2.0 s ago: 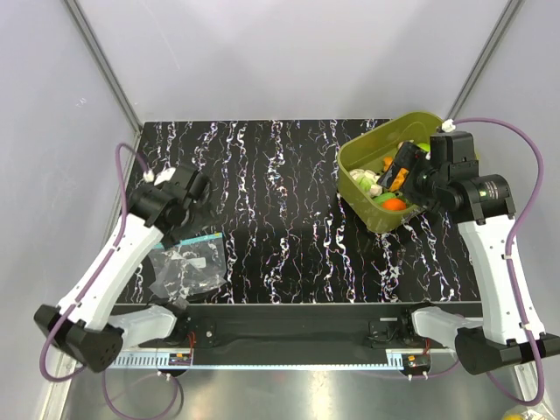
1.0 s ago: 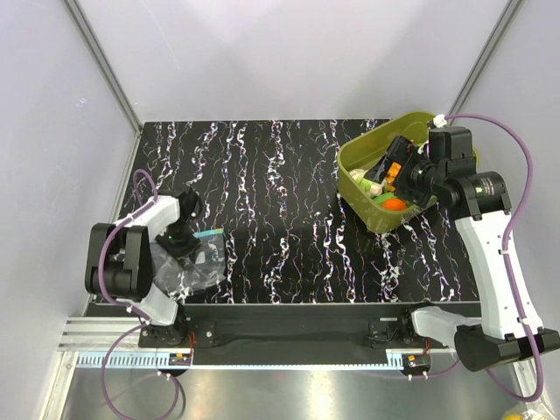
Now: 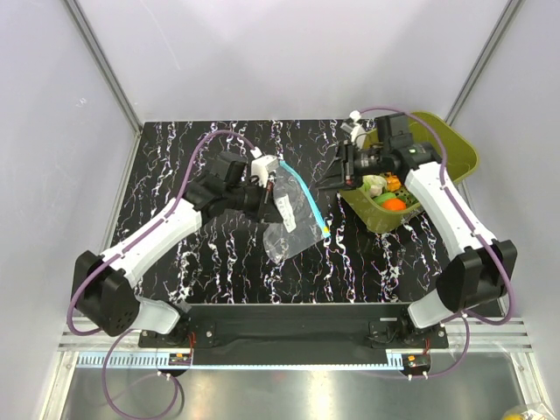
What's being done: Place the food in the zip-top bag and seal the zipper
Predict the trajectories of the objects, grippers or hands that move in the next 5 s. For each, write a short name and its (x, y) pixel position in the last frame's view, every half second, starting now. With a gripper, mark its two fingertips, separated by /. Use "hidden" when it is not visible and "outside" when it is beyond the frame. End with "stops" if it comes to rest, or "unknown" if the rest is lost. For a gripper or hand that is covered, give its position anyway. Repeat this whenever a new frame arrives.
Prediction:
clear zip-top bag with blue zipper: (293, 213) (299, 208) (307, 205) (317, 203) (320, 200) (318, 199) (315, 205) (312, 210) (307, 212) stops
robot's left gripper: (282, 219)/(282, 219) (290, 214)/(290, 214) (281, 205)/(292, 211) (287, 182)/(306, 177) (298, 178)/(314, 164) (314, 176)/(316, 174) (319, 189)/(319, 189) (320, 189)/(320, 189) (317, 193)/(317, 193) stops
robot's right gripper: (315, 186)/(319, 188) (310, 188)/(311, 188) (312, 188)/(312, 188) (324, 186)/(324, 186) (326, 185)/(326, 185) (322, 183)/(322, 183) (324, 183)/(337, 184) (327, 186)/(337, 187) (327, 176)/(335, 176) stops

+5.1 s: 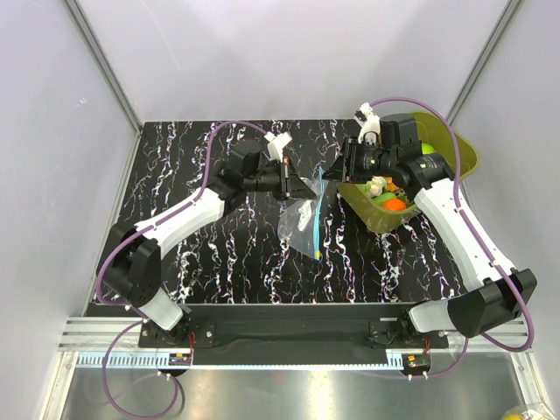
clear zip-top bag with blue zipper: (304, 215) (305, 216) (305, 215) (304, 215) (304, 215) (305, 216) (301, 198) (309, 186) (319, 184) (313, 183) (310, 182)
robot's left gripper: (316, 195)/(316, 195) (317, 197)/(317, 197) (317, 195)/(317, 195) (316, 196)/(316, 196) (316, 195)/(316, 195) (317, 194)/(317, 194) (320, 177)/(320, 177) (307, 160)/(308, 159) (300, 163)/(316, 160) (304, 168)/(324, 165) (306, 174)/(306, 174)
robot's right gripper: (324, 176)/(331, 176) (324, 176)/(330, 176) (326, 178)/(332, 179) (323, 175)/(331, 175) (322, 177)/(329, 177) (325, 181)/(329, 182) (325, 189)/(328, 189) (324, 194)/(324, 194) (328, 187)/(328, 187) (318, 188)/(318, 188) (319, 186)/(319, 186)

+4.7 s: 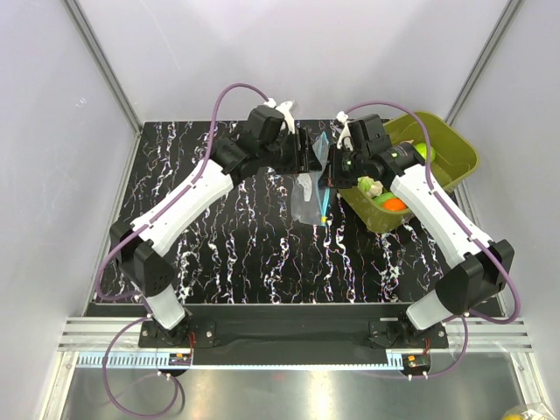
clear zip-top bag with blue zipper: (312, 182) (309, 182) (281, 183) (258, 173) (253, 174) (252, 175) (253, 173) (257, 180) (261, 187) (265, 194) (263, 194)
olive green plastic basket: (406, 171) (406, 171) (406, 171) (406, 171) (382, 184) (367, 193) stops
green apple: (423, 155) (423, 155) hidden (423, 155) (396, 172) (378, 184) (370, 184) (346, 178) (323, 173) (299, 167) (292, 174)
garlic bulb: (405, 147) (405, 147) hidden hidden hidden hidden (355, 177) (355, 176) (356, 175) (357, 174) hidden
white cauliflower: (367, 183) (367, 183) (367, 183) (367, 183) (344, 197) (329, 207) stops
round orange fruit: (394, 207) (394, 207) (394, 207) (394, 207) (372, 220) (358, 229) (358, 229) (359, 228) stops
green cucumber: (382, 199) (382, 199) (382, 199) (382, 199) (358, 214) (343, 223) (343, 223) (344, 222) stops
knobbly orange ginger root: hidden (396, 174) (396, 174) (396, 174) (369, 186) (349, 194) stops
robot's left gripper: (304, 168)/(321, 166) (291, 176)/(291, 176) (256, 177)/(256, 177) (247, 166)/(247, 166) (241, 163)/(241, 163) (241, 169)/(241, 169) (238, 158)/(238, 158) (231, 164)/(231, 164) (236, 180)/(236, 180) (254, 185)/(254, 185) (261, 184)/(261, 184)
robot's right gripper: (318, 186)/(318, 186) (326, 187)/(326, 187) (319, 162)/(341, 170) (365, 142)/(389, 155) (333, 206)/(353, 211) (342, 180)/(367, 189) (367, 178)/(393, 186) (368, 179)/(389, 186) (362, 160)/(384, 168) (296, 165)/(317, 167) (270, 178)/(288, 177)

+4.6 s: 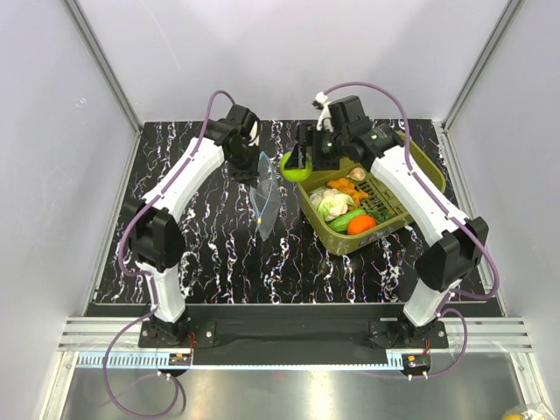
clear zip-top bag with blue zipper: (265, 195) (263, 194) (261, 193) (261, 193) (267, 196) (273, 200) (278, 203) (282, 200) (283, 194) (284, 192) (281, 189)
green apple: (296, 166) (291, 175) (286, 183) (283, 188) (283, 180) (284, 172) (285, 165) (282, 161) (281, 161) (296, 165) (307, 178)
robot's left gripper: (256, 185)/(256, 185) (261, 184)/(261, 184) (266, 177)/(266, 177) (274, 179)/(274, 179) (276, 184)/(276, 184) (284, 188)/(284, 188) (280, 189)/(280, 189) (282, 185)/(282, 185) (283, 174)/(283, 174) (285, 170)/(285, 170) (298, 165)/(298, 165)
robot's right gripper: (289, 167)/(309, 168) (270, 178)/(288, 177) (272, 192)/(291, 193) (273, 191)/(294, 192) (276, 197)/(296, 195) (256, 207)/(272, 196) (287, 173)/(305, 170) (273, 164)/(289, 164) (275, 161)/(292, 165) (290, 163)/(309, 168) (296, 177)/(316, 182)

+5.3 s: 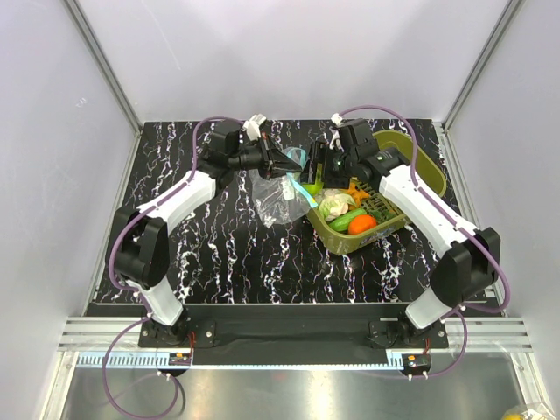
clear zip-top bag with blue zipper: (282, 189) (289, 194) (291, 199) (288, 200) (283, 202) (279, 203) (276, 204) (275, 204) (275, 203) (272, 205) (270, 208)
olive green plastic basket: (370, 191) (370, 191) (370, 191) (370, 191) (370, 191) (370, 191) (363, 186) (355, 186) (353, 183) stops
green apple: (311, 181) (325, 175) (337, 177) (364, 185) (388, 188) (393, 190) (386, 187) (390, 189) (387, 190) stops
white cauliflower: (332, 203) (332, 203) (332, 203) (332, 203) (332, 203) (332, 203) (324, 198) (316, 197) stops
round orange fruit: (361, 226) (361, 226) (361, 226) (361, 226) (361, 226) (361, 226) (354, 220) (346, 219) stops
green cucumber: (347, 220) (347, 220) (347, 220) (347, 220) (347, 220) (347, 220) (339, 215) (330, 215) stops
knobbly orange ginger root: (348, 190) (348, 190) (348, 190) (348, 190) (348, 190) (348, 190) (342, 186) (334, 185) stops
robot's left gripper: (302, 168)/(302, 168) (300, 173)/(300, 173) (293, 190)/(293, 190) (290, 190)/(290, 190) (285, 192)/(285, 192) (280, 193)/(281, 193) (277, 195)/(278, 195) (275, 194)/(276, 194) (274, 195)/(275, 195) (272, 194)/(272, 194) (270, 200)/(270, 200)
robot's right gripper: (298, 182)/(319, 185) (305, 182)/(327, 186) (329, 176)/(351, 181) (360, 179)/(381, 189) (380, 179)/(405, 191) (363, 157)/(383, 170) (354, 159)/(369, 169) (341, 168)/(357, 175) (339, 168)/(357, 175) (345, 166)/(364, 171) (346, 159)/(358, 162)

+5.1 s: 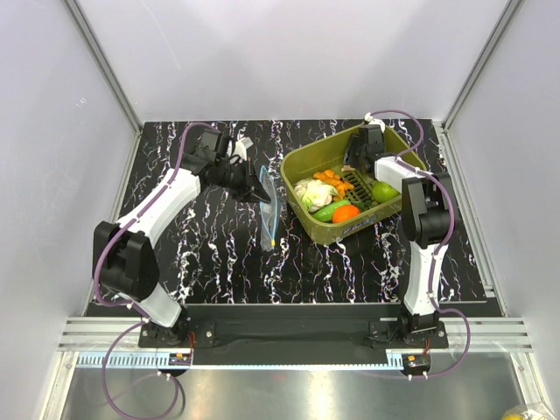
clear zip-top bag with blue zipper: (270, 208) (268, 204) (269, 204) (268, 213) (263, 222) (263, 223) (263, 227) (257, 226) (249, 227) (244, 228) (244, 228)
garlic bulb: (350, 166) (351, 159) (330, 164) (295, 180) (314, 180) (345, 170) (345, 174) stops
robot's left gripper: (269, 200)/(270, 200) (268, 194)/(269, 194) (266, 192)/(268, 192) (264, 200)/(273, 195) (268, 203)/(283, 200) (262, 225)/(278, 223) (225, 251)/(242, 247) (220, 243)/(240, 238) (214, 237)/(221, 234) (211, 210)/(241, 211) (242, 217)/(270, 227)
robot's right gripper: (346, 159)/(357, 162) (348, 160)/(357, 162) (331, 135)/(341, 136) (292, 170)/(300, 169) (309, 172)/(317, 172) (349, 159)/(356, 161) (343, 166)/(350, 168) stops

